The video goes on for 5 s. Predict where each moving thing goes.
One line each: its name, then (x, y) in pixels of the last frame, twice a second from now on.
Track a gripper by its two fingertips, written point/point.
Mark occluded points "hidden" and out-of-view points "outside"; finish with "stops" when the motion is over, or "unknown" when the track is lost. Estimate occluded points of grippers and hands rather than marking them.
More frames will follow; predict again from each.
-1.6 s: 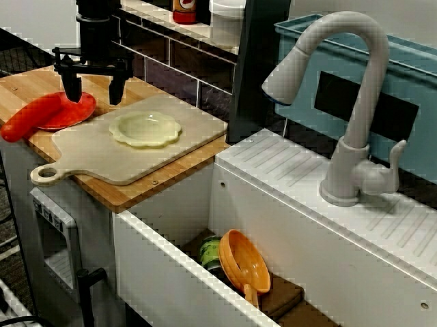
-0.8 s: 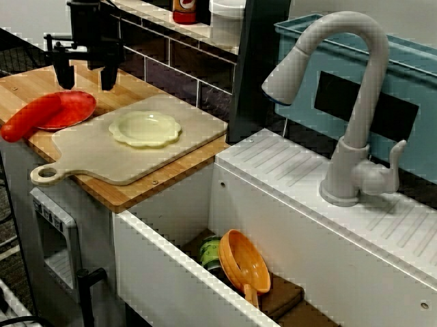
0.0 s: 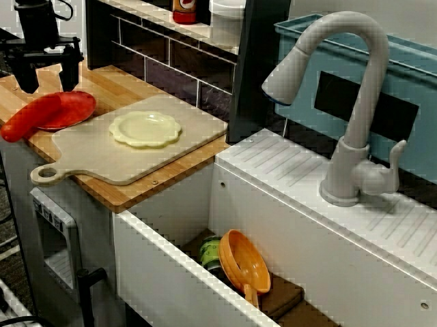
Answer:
red sausage: (31, 117) (31, 117) (31, 117) (31, 117) (31, 117) (31, 117) (37, 117) (46, 96) (56, 75) (60, 87) (74, 85)
red plate: (62, 110) (62, 110) (62, 110) (62, 110) (63, 109) (63, 108) (68, 105) (74, 105) (81, 105) stops
black robot gripper: (31, 92)/(68, 91) (26, 94)/(63, 92) (21, 96)/(58, 94) (16, 98)/(52, 95) (17, 104)/(54, 103) (20, 112)/(57, 112) (25, 118)/(55, 117) (34, 100)/(63, 99) (43, 82)/(72, 81) (47, 95)/(77, 93) (61, 94)/(91, 91)

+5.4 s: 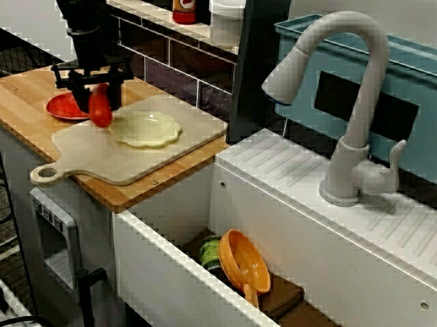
red sausage: (100, 105) (125, 108) (147, 113) (158, 117) (152, 118) (142, 118) stops
black robot gripper: (86, 112)/(115, 109) (110, 115)/(139, 112) (132, 119)/(160, 116) (143, 122)/(171, 119) (137, 121)/(168, 118) (126, 116)/(163, 114) (119, 104)/(158, 102) (118, 98)/(153, 93) (108, 97)/(145, 92) (98, 91)/(135, 89) (102, 87)/(137, 91)

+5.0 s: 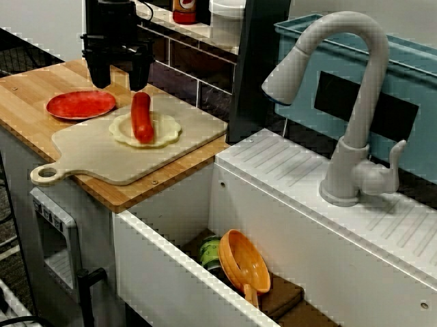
red sausage: (142, 118) (142, 118) (142, 118) (142, 118) (142, 118) (142, 118) (142, 118) (138, 120) (134, 105) (126, 92) (111, 77)
black robot gripper: (102, 87)/(137, 91) (98, 102)/(132, 107) (100, 112)/(138, 114) (118, 110)/(156, 110) (124, 111)/(162, 110) (125, 118)/(163, 116) (124, 126)/(161, 125) (121, 133)/(151, 134) (117, 121)/(146, 121) (111, 108)/(140, 108) (96, 93)/(125, 91)

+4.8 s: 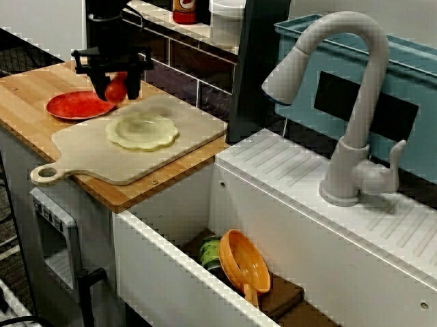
red sausage: (119, 84) (98, 67) (86, 67) (79, 78) (76, 86) (76, 90) (83, 93) stops
black robot gripper: (104, 99)/(132, 99) (84, 82)/(113, 79) (72, 81)/(101, 78) (65, 92)/(94, 89) (62, 99)/(90, 97) (60, 104)/(89, 101) (66, 107)/(98, 104) (65, 110)/(101, 106) (64, 108)/(100, 104) (62, 101)/(98, 98) (59, 95)/(96, 91)

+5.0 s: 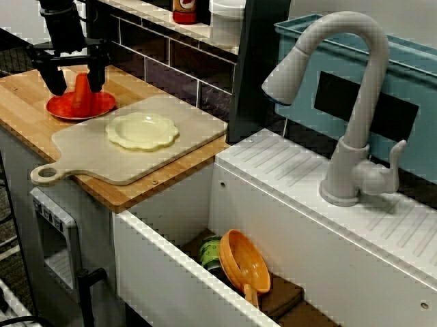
pale yellow scalloped plate: (142, 131) (142, 131) (142, 131) (142, 131) (142, 131) (142, 131) (142, 131) (144, 130) (146, 129) (152, 127) (158, 124)
black robot gripper: (59, 95)/(96, 91) (53, 105)/(88, 104) (48, 117)/(79, 121) (64, 140)/(92, 149) (78, 153)/(105, 166) (86, 153)/(113, 167) (93, 149)/(119, 165) (98, 146)/(125, 161) (101, 144)/(129, 159) (105, 141)/(134, 154) (110, 138)/(139, 150)

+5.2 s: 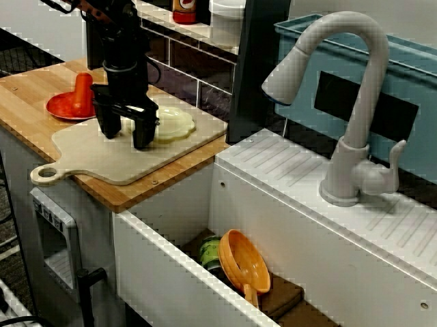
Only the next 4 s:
black robot gripper: (111, 137)/(141, 148) (102, 116)/(133, 125) (99, 91)/(130, 98) (93, 83)/(126, 89) (83, 80)/(115, 85) (74, 81)/(107, 85) (71, 83)/(104, 88) (67, 83)/(101, 88) (63, 83)/(98, 88)

